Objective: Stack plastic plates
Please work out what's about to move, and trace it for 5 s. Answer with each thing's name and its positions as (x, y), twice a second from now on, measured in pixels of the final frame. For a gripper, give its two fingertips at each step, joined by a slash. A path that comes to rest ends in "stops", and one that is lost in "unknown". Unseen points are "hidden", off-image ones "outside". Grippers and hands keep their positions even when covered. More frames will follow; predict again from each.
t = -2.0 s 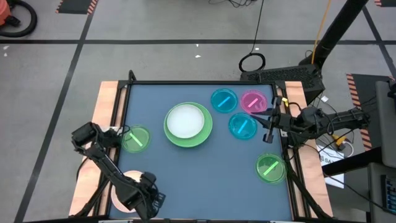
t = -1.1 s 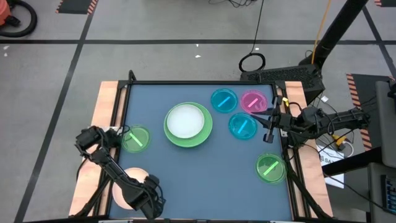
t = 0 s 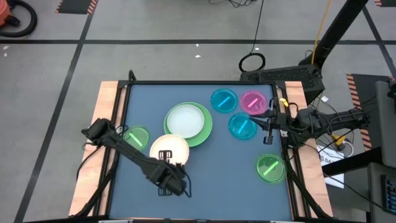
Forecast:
peach plate: (170, 152) (177, 138) (183, 125) (185, 120) stops
robot's left gripper: (170, 171)/(170, 172) (174, 157)/(174, 158) (179, 138)/(179, 139) (183, 130)/(183, 132) (184, 128)/(184, 131) (184, 126)/(184, 129) (188, 121)/(188, 124) (186, 126)/(186, 129) (179, 115)/(179, 119) (168, 105)/(169, 108) (166, 108)/(167, 111)
robot's right gripper: (249, 118)/(249, 116) (248, 120)/(248, 118) (248, 120)/(248, 119) (248, 120)/(248, 119) (248, 120)/(248, 119) (248, 120)/(248, 119) (244, 113)/(245, 112) (234, 114)/(234, 113) (225, 119)/(226, 118) (238, 136)/(239, 135) (233, 139)/(237, 135)

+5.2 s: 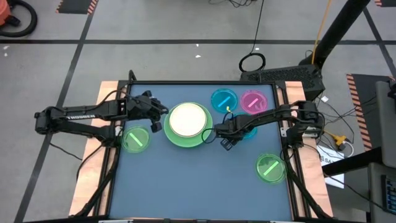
translucent blue plate: (243, 126) (243, 127) (238, 125) (221, 118) (202, 115) (192, 118) (186, 119) stops
robot's right gripper: (234, 138)/(238, 135) (236, 137)/(237, 136) (232, 133)/(232, 133) (218, 124)/(218, 124) (202, 126)/(202, 126) (198, 131)/(198, 130) (201, 132)/(201, 129) (208, 125)/(208, 125) (222, 111)/(222, 110) (227, 115)/(227, 109) (227, 115)/(228, 109)

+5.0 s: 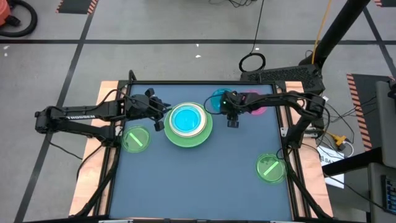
translucent blue plate: (224, 100) (224, 100) (225, 100) (222, 100) (207, 106) (195, 116) (188, 118) stops
robot's right gripper: (227, 115)/(228, 109) (226, 115)/(226, 110) (226, 113)/(226, 111) (224, 107)/(224, 106) (209, 117)/(209, 117) (201, 129)/(201, 129) (198, 129)/(197, 127) (197, 129)/(197, 126) (196, 123)/(197, 121) (223, 107)/(225, 105) (236, 101)/(240, 99)

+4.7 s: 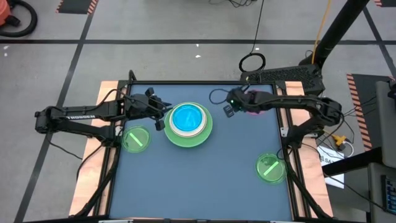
translucent pink plate: (254, 102) (254, 102) (254, 102) (255, 102) (248, 101) (210, 104) (203, 110) (196, 116) (189, 121) (187, 118) (187, 118)
robot's left gripper: (172, 105)/(173, 108) (172, 105)/(173, 108) (172, 105)/(173, 108) (172, 105)/(173, 108) (172, 105)/(173, 108) (172, 105)/(173, 108) (172, 104)/(173, 107) (172, 104)/(173, 107) (172, 104)/(173, 107) (172, 104)/(173, 107) (167, 115)/(168, 118)
robot's right gripper: (233, 103)/(236, 101) (237, 101)/(241, 99) (240, 105)/(243, 103) (241, 104)/(242, 103) (237, 103)/(237, 103) (208, 113)/(208, 113) (200, 130)/(200, 130) (195, 132)/(194, 131) (194, 132)/(194, 130) (195, 133)/(195, 130) (212, 130)/(212, 127)

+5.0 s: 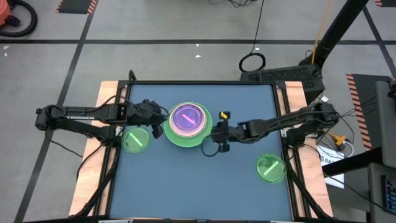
robot's left gripper: (167, 115)/(168, 118) (152, 135)/(154, 137) (148, 148)/(150, 150) (148, 143)/(150, 145) (144, 142)/(146, 144) (147, 144)/(149, 146) (147, 145)/(150, 147) (149, 144)/(151, 147) (149, 144)/(151, 146) (149, 144)/(151, 146) (153, 146)/(153, 146)
robot's right gripper: (212, 130)/(212, 127) (222, 126)/(223, 122) (223, 130)/(223, 127) stops

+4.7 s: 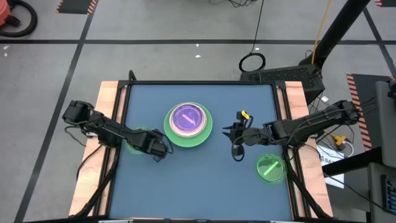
translucent green plate: (139, 140) (144, 138) (152, 134) (168, 127) (183, 116) (185, 112) (187, 116) stops
robot's left gripper: (151, 145)/(154, 147) (153, 147)/(153, 147) (156, 143)/(156, 143) (171, 137)/(171, 137) (185, 128)/(185, 128) (186, 122)/(186, 122) (187, 122)/(188, 125) (187, 127)/(188, 130) (178, 129)/(178, 132) (181, 127)/(181, 129) (177, 125)/(177, 127)
robot's right gripper: (223, 131)/(223, 128) (223, 131)/(223, 128) (223, 131)/(223, 128) (223, 131)/(223, 128) (223, 131)/(223, 128) (223, 131)/(223, 128) (223, 131)/(223, 128) (223, 131)/(223, 128) (223, 131)/(224, 128) (220, 143)/(220, 140) (217, 150)/(217, 147)

